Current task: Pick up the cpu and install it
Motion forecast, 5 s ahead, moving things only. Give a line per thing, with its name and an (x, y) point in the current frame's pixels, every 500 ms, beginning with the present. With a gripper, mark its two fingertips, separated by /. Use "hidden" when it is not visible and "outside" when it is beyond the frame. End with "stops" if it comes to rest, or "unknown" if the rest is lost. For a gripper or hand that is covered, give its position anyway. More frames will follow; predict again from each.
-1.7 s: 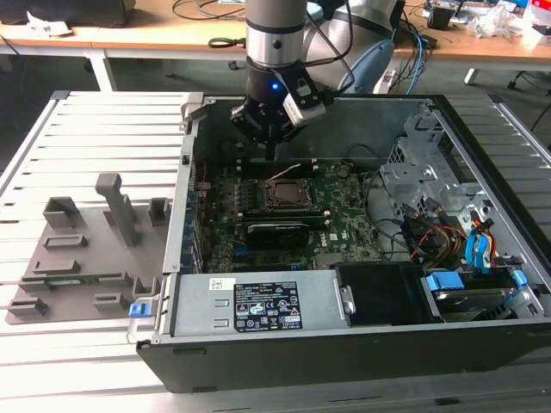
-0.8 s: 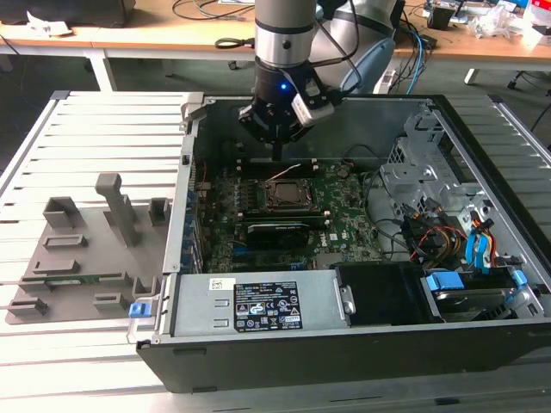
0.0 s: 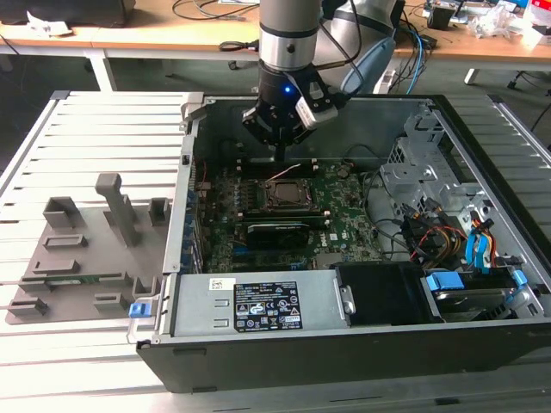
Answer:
gripper: (278, 164)/(278, 164) (278, 165)/(278, 165) (278, 168)/(278, 168) (277, 171)/(277, 172) (276, 173)/(276, 173) (276, 173)/(276, 173) (277, 173)/(276, 173) (278, 174)/(278, 174) (282, 174)/(282, 175) (286, 176)/(286, 176) (290, 179)/(289, 179)

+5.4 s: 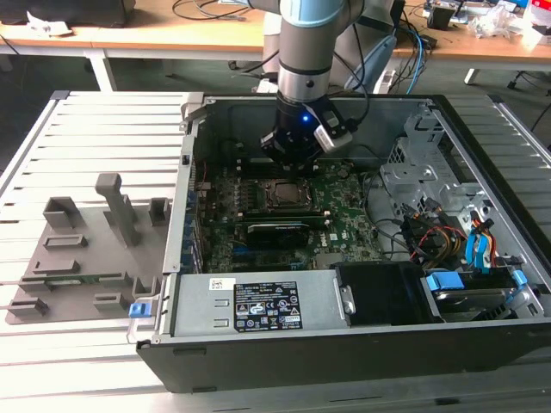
gripper: (291, 180)/(291, 180) (295, 182)/(295, 182) (296, 181)/(296, 181) (297, 178)/(296, 178) (298, 185)/(298, 185) (299, 191)/(298, 191) (299, 194)/(299, 194) (300, 190)/(300, 190) (302, 183)/(301, 183) (302, 178)/(302, 178) (303, 176)/(302, 176)

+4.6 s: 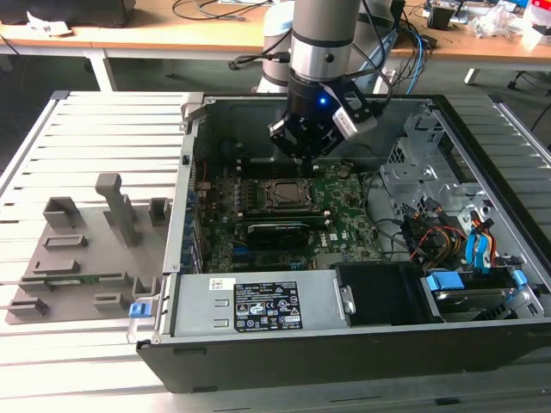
gripper: (302, 177)/(302, 177) (303, 176)/(302, 176) (303, 176)/(302, 176) (303, 176)/(302, 176) (303, 178)/(303, 178) (303, 180)/(303, 180) (303, 183)/(303, 183) (303, 185)/(303, 185) (303, 187)/(303, 187) (303, 189)/(303, 189) (304, 196)/(304, 196)

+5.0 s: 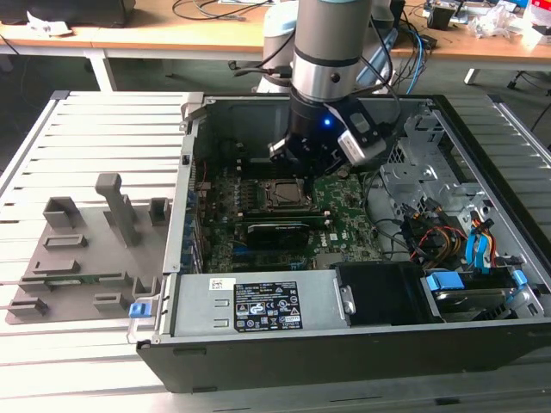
gripper: (304, 196)/(304, 196) (301, 194)/(301, 194) (300, 196)/(300, 196) (297, 200)/(297, 200) (293, 202)/(292, 202) (289, 203)/(288, 203) (286, 205)/(286, 205) (285, 207)/(285, 207) (283, 211)/(283, 211) (280, 213)/(280, 213) (269, 214)/(269, 214)

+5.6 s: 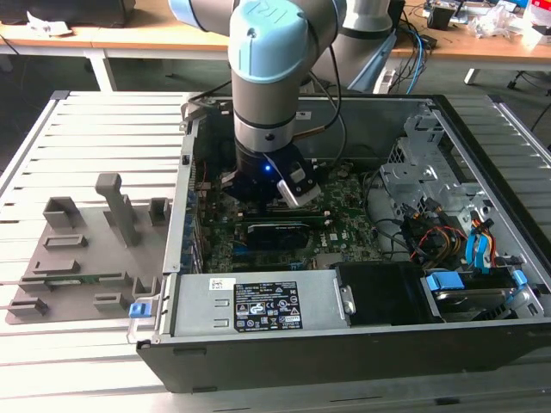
gripper: (262, 213)/(262, 213) (260, 211)/(260, 211) (260, 210)/(260, 210) (260, 211)/(260, 211) (265, 208)/(264, 208) (277, 202)/(277, 202) (281, 198)/(281, 198) (287, 196)/(287, 196) (288, 187)/(288, 187) (289, 182)/(289, 182) (290, 178)/(290, 178)

